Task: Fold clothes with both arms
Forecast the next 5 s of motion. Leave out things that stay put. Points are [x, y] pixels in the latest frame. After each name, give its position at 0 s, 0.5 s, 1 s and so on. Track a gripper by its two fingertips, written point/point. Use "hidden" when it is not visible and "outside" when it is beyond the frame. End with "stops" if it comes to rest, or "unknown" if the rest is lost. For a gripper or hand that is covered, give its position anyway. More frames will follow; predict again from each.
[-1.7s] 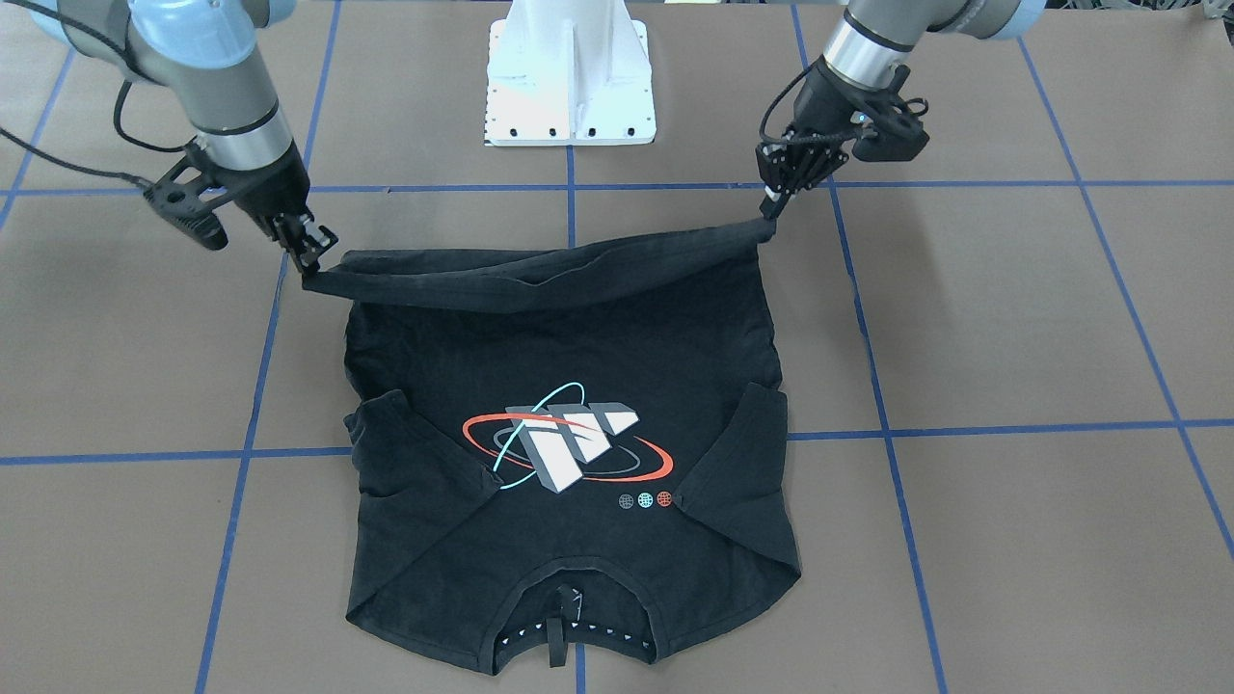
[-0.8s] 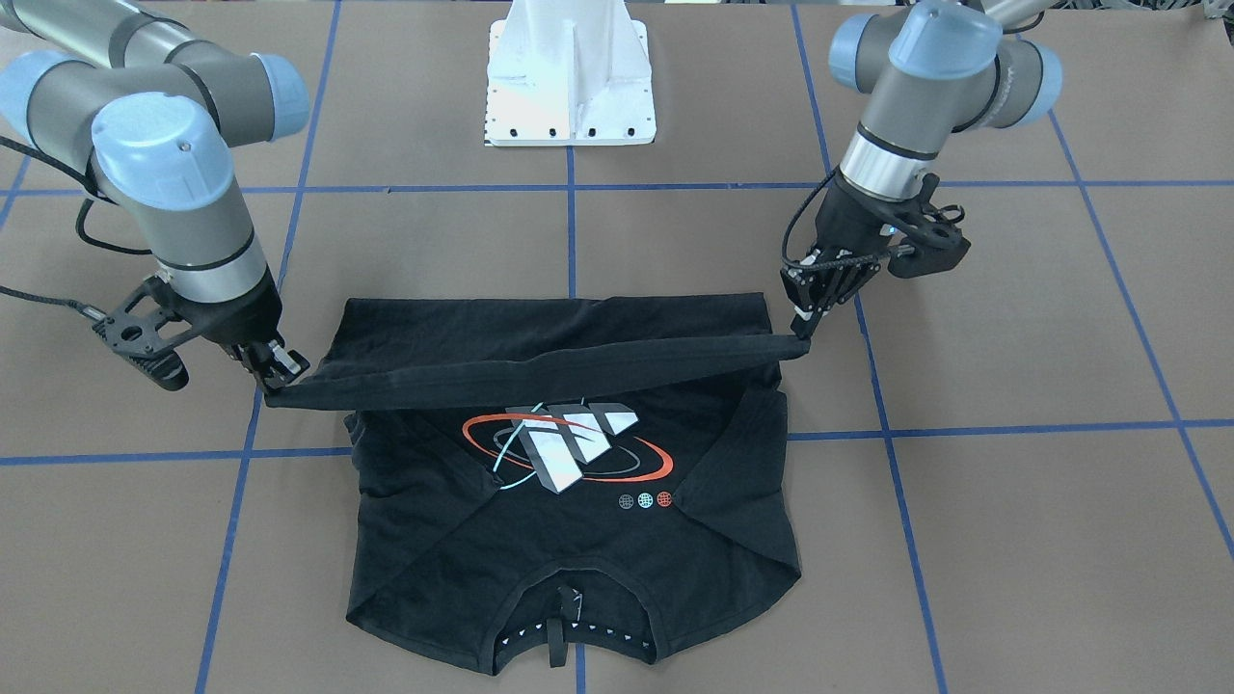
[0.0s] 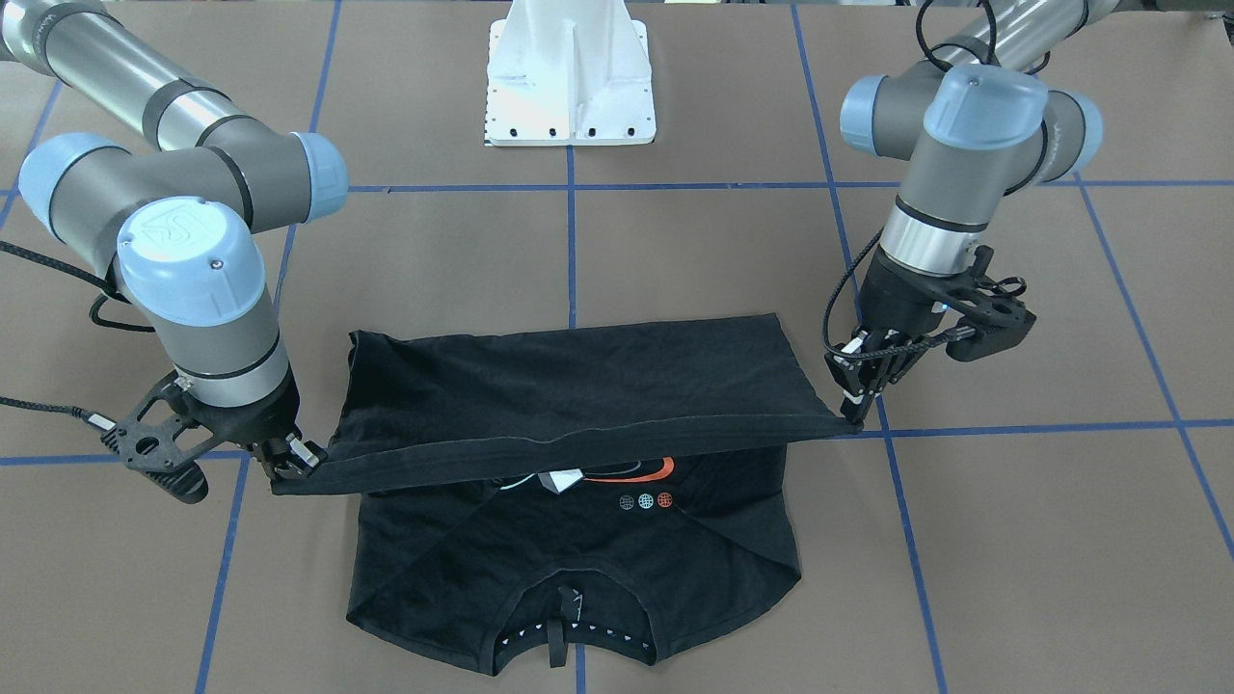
robot's left gripper: [851, 418]/[850, 418] [852, 462]/[852, 462] [843, 502]/[842, 502] [844, 517]/[843, 517] [851, 522]/[850, 522] [867, 529]/[862, 531] [885, 534]/[872, 540] stops
robot's right gripper: [281, 473]/[281, 473] [291, 502]/[291, 502] [297, 514]/[297, 514] [296, 530]/[296, 530] [309, 544]/[308, 544] [331, 568]/[304, 552] [337, 509]/[304, 489] [363, 409]/[329, 386] [394, 367]/[363, 350] [394, 359]/[365, 343] [390, 354]/[365, 341]

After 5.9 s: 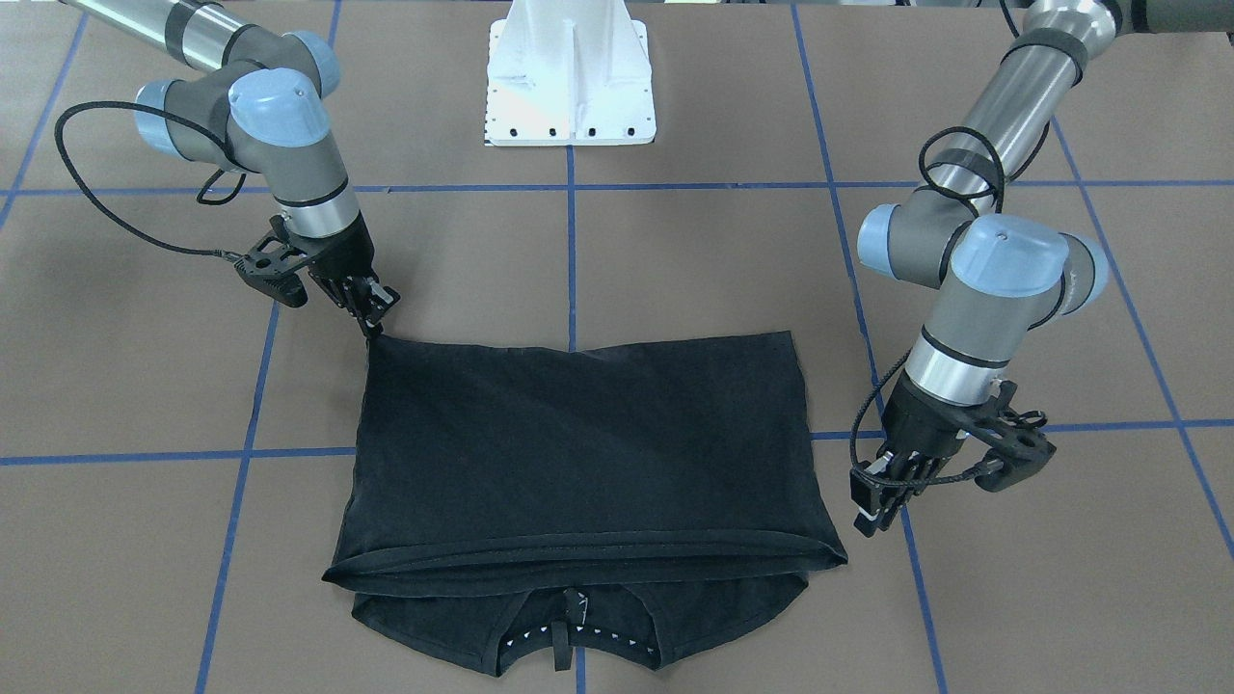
black T-shirt: [580, 490] [544, 434] [508, 379] [489, 339] [487, 316] stops
robot's left gripper: [877, 527]/[863, 533] [870, 521]/[857, 527] [839, 470]/[825, 474] [812, 411]/[798, 413] [791, 371]/[776, 374] [750, 323]/[720, 330] [732, 298]/[698, 309] [730, 300]/[698, 310] [732, 307]/[702, 317] [721, 311]/[706, 316] [711, 308]/[709, 309]
robot's right gripper: [374, 336]/[374, 336] [349, 293]/[349, 293] [360, 188]/[360, 188] [412, 90]/[412, 90] [427, 86]/[404, 74] [397, 175]/[355, 146] [357, 267]/[317, 236] [365, 290]/[323, 258] [364, 297]/[322, 264] stops

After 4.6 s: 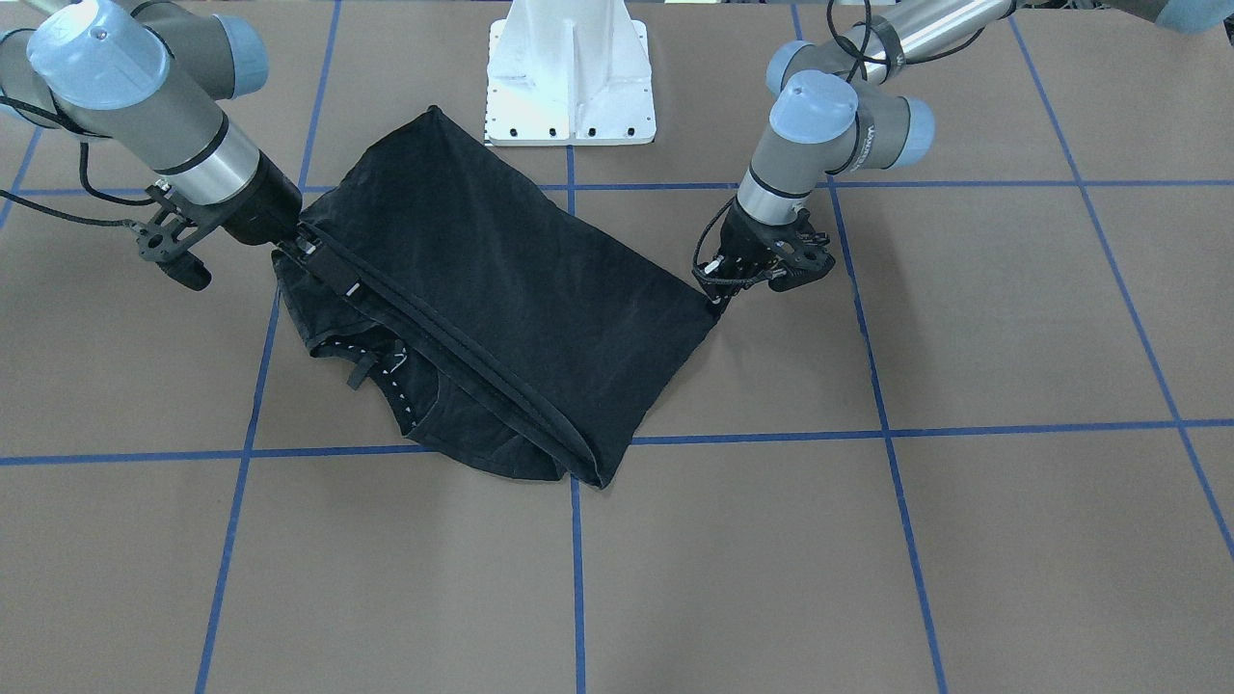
black T-shirt: [486, 305] [486, 306] [540, 361] [593, 419] [616, 461] [625, 466] stops
robot's left gripper: [717, 312]/[708, 315] [714, 311]/[713, 312] [778, 404]/[776, 405] [793, 549]/[791, 549] [813, 630]/[810, 630] [846, 644]/[813, 651] [895, 568]/[825, 568] [910, 462]/[847, 455] [921, 417]/[860, 412] [921, 411]/[860, 408] [910, 406]/[851, 404]
robot's right gripper: [363, 300]/[322, 267] [357, 304]/[317, 270] [349, 313]/[309, 278] [348, 315]/[309, 280] [349, 318]/[310, 284] [367, 326]/[326, 294] [461, 296]/[410, 277] [526, 260]/[464, 254] [535, 240]/[480, 252] [546, 255]/[517, 267] [549, 264]/[525, 275]

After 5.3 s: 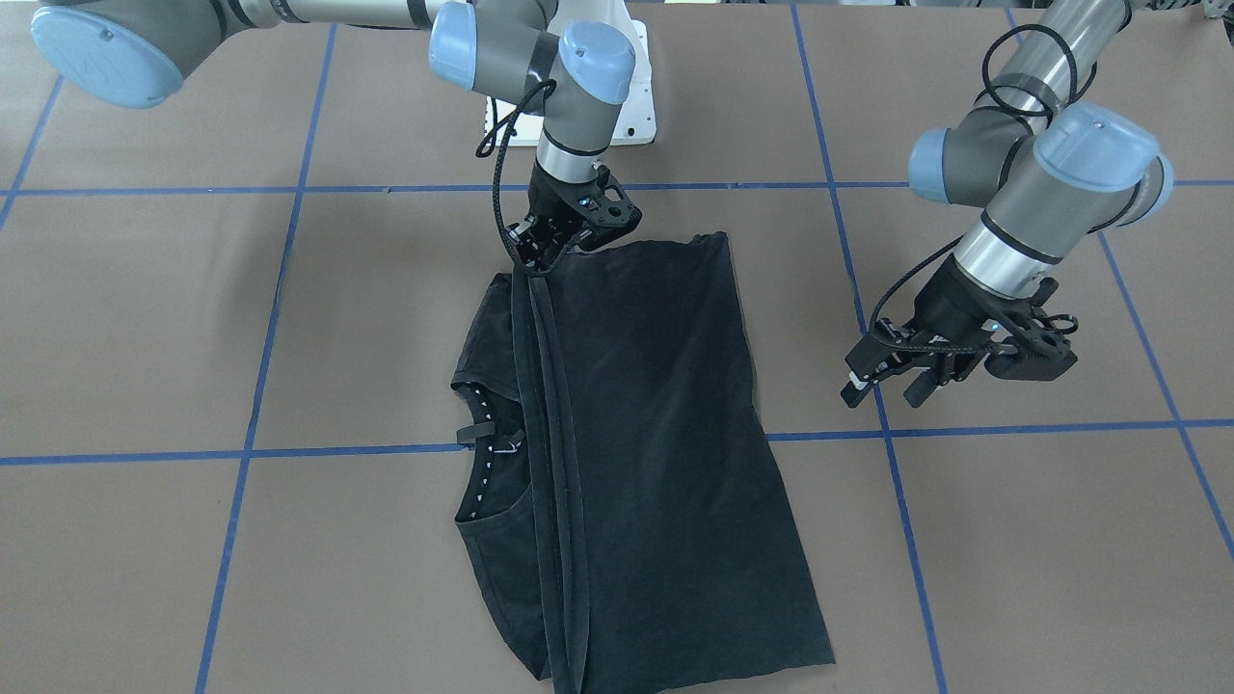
black T-shirt: [630, 468] [630, 468] [630, 468] [626, 464] [620, 458] [611, 451] stops
robot's right gripper: [549, 266]/[529, 276] [543, 269]/[531, 275] [542, 268]/[531, 273] [537, 269]/[537, 269] [496, 258]/[496, 259] [469, 249]/[469, 249] [477, 252]/[462, 255] [491, 256]/[462, 257] [492, 263]/[460, 255] [489, 268]/[453, 251] [487, 275]/[453, 256]

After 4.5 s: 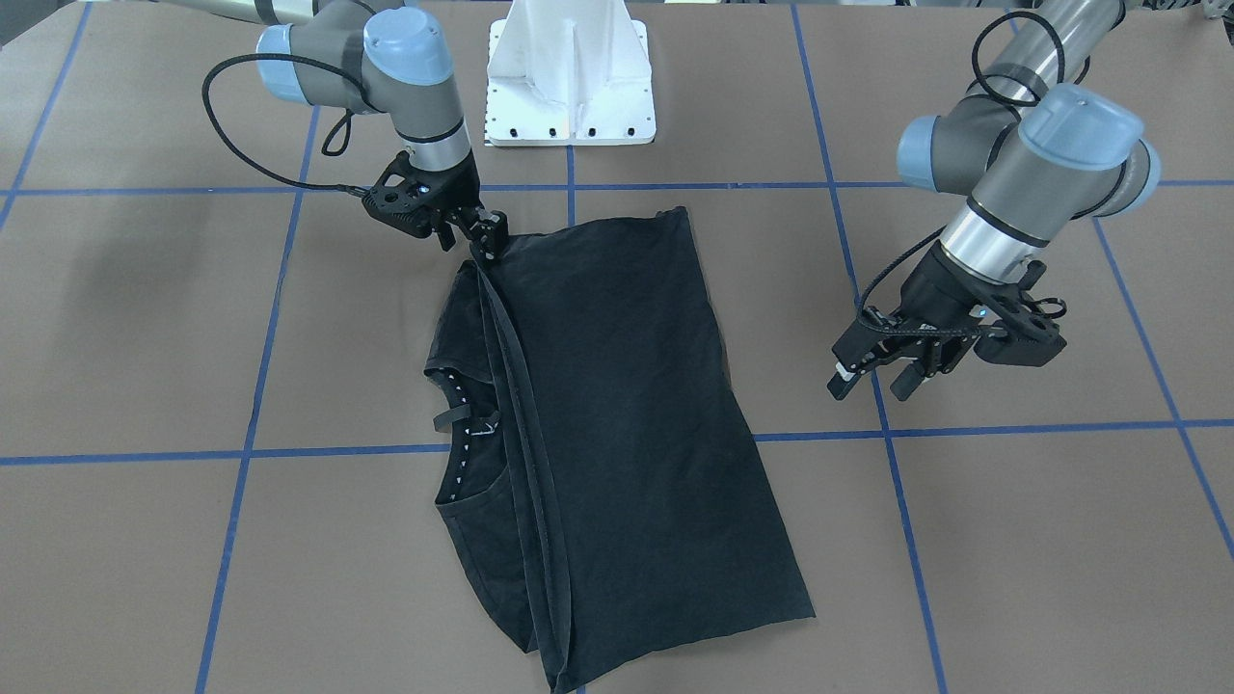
black T-shirt: [604, 445] [604, 445] [604, 445] [604, 445] [604, 445] [604, 445] [601, 439] [596, 431] [592, 423] [581, 397] [578, 391]
robot's left gripper: [893, 398]/[835, 396] [891, 396]/[832, 394] [887, 394]/[829, 392] [886, 394]/[828, 391] [884, 392]/[826, 389] [885, 391]/[826, 389] [884, 390]/[825, 387] [878, 388]/[820, 385] [819, 349]/[766, 349] [742, 269]/[700, 273] [715, 222]/[681, 230]
robot's right gripper: [489, 268]/[453, 252] [488, 274]/[453, 255] [487, 281]/[452, 260] [492, 280]/[457, 259] [491, 282]/[458, 262] [491, 283]/[463, 266] [483, 278]/[474, 272] [479, 272]/[478, 272] [484, 243]/[482, 242] [485, 207]/[485, 206] [483, 204]/[482, 203]

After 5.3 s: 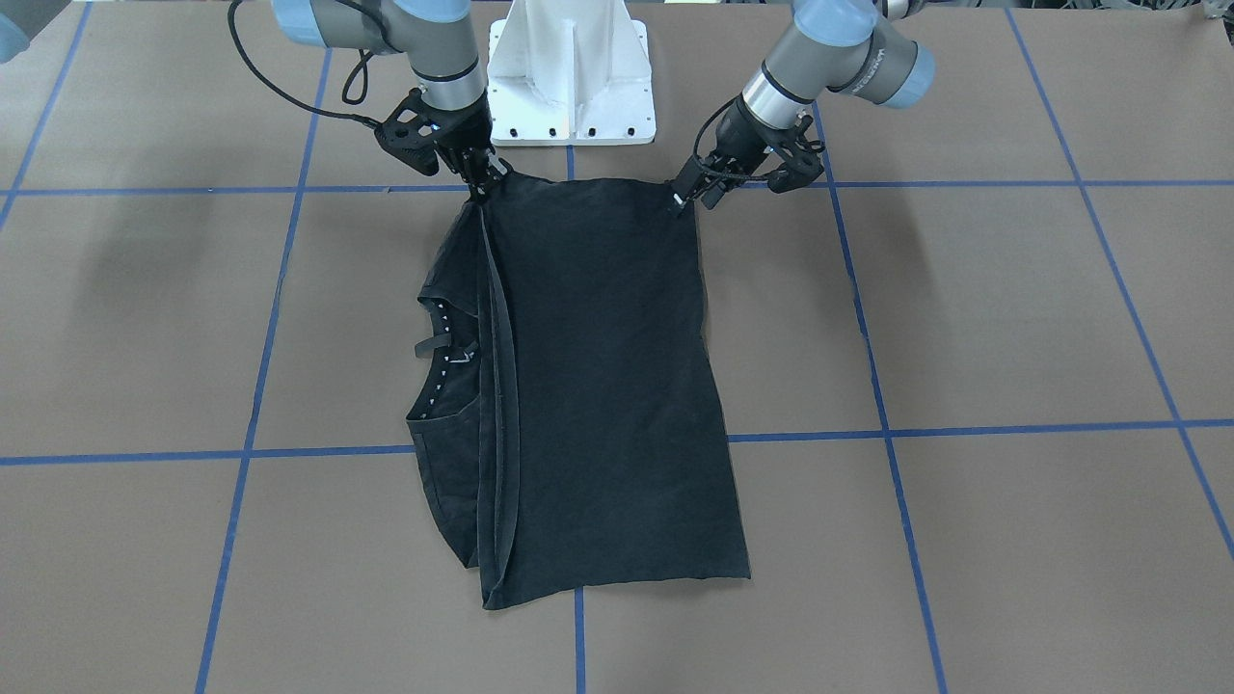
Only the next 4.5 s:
black T-shirt: [578, 391] [578, 391] [578, 391] [578, 391] [578, 391] [578, 391] [576, 382] [573, 373] [571, 363] [571, 404]
robot's left gripper: [703, 209]/[672, 217] [691, 192]/[664, 199] [704, 185]/[678, 192] [699, 179]/[675, 186] [692, 178]/[673, 184] [681, 186]/[681, 187] [680, 174]/[679, 174] [684, 143]/[683, 143] [680, 144]/[679, 144] [686, 238]/[685, 238]
robot's right gripper: [483, 203]/[482, 202] [483, 203]/[482, 202] [484, 202]/[483, 201] [485, 202]/[483, 201] [484, 202]/[483, 202] [485, 202]/[484, 201] [483, 198]/[482, 198] [475, 178]/[474, 177] [464, 194]/[463, 193] [444, 292]/[443, 291]

